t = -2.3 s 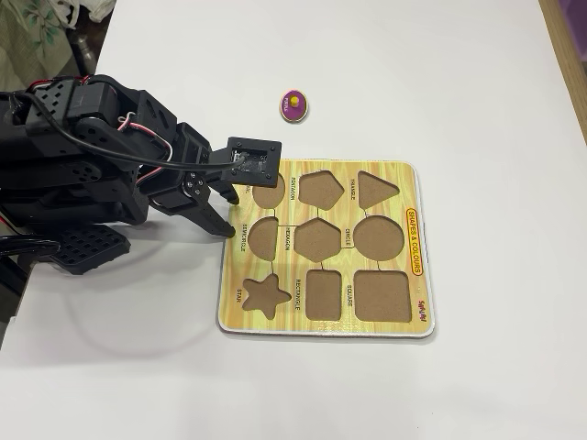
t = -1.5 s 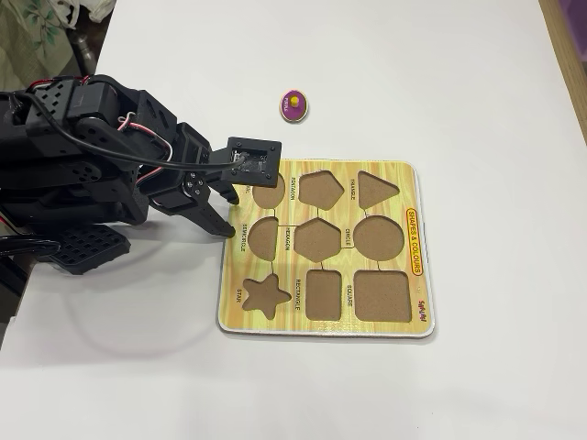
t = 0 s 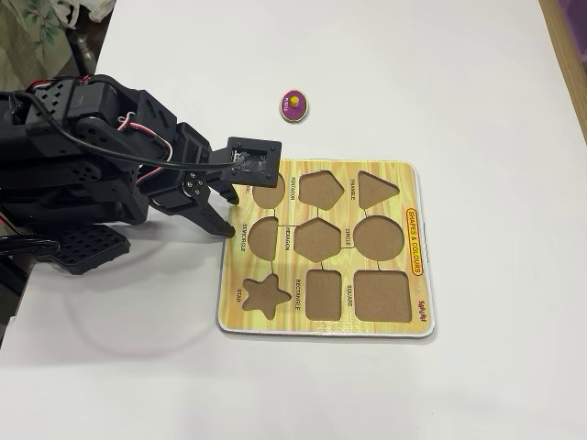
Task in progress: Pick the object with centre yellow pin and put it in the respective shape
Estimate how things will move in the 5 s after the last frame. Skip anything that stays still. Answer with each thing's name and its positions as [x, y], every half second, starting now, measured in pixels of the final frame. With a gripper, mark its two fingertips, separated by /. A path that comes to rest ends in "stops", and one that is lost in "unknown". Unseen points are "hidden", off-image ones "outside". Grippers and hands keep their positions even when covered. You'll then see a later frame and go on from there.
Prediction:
gripper: [231, 213]/[226, 239] [231, 213]/[226, 239] [231, 213]/[226, 239] [231, 213]/[226, 239] [219, 209]/[214, 235] [257, 187]/[252, 213] [261, 140]/[259, 165] [275, 103]/[279, 127] [285, 72]/[293, 94] [297, 78]/[304, 98] [294, 92]/[298, 113]

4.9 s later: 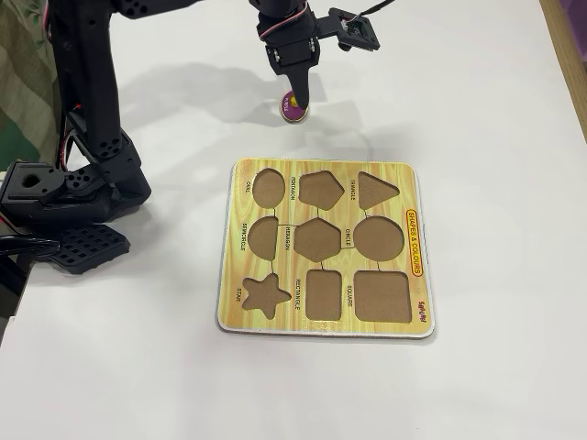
gripper: [295, 88]/[300, 109] [296, 77]/[299, 97] [289, 91]/[292, 111] [282, 103]/[284, 124] [282, 103]/[284, 123] [281, 104]/[282, 117] [276, 110]/[277, 120] [275, 111]/[276, 118] [286, 104]/[287, 112] [280, 112]/[280, 120] [279, 113]/[280, 117]

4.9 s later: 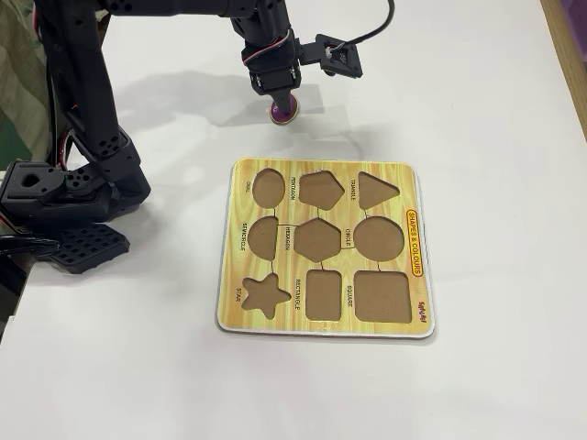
purple oval piece with yellow pin: [283, 109] [283, 109] [278, 117] [273, 131] [267, 151] [266, 171] [261, 185] [263, 188] stops
gripper: [279, 113]/[280, 119] [279, 113]/[280, 116] [279, 116]/[279, 120] [276, 125]/[276, 130] [268, 144]/[269, 149] [274, 171]/[274, 175] [264, 184]/[265, 188] [270, 182]/[270, 187] [269, 182]/[270, 187] [269, 183]/[272, 199] [290, 169]/[293, 186]

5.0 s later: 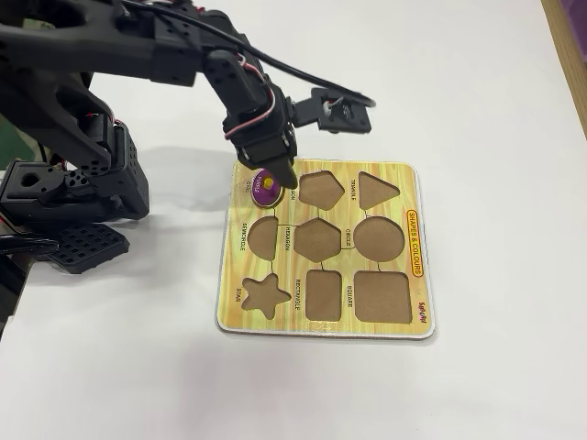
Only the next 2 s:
gripper: [290, 169]/[293, 186] [281, 158]/[283, 176] [279, 170]/[276, 190] [276, 193]/[272, 213] [238, 217]/[231, 234]

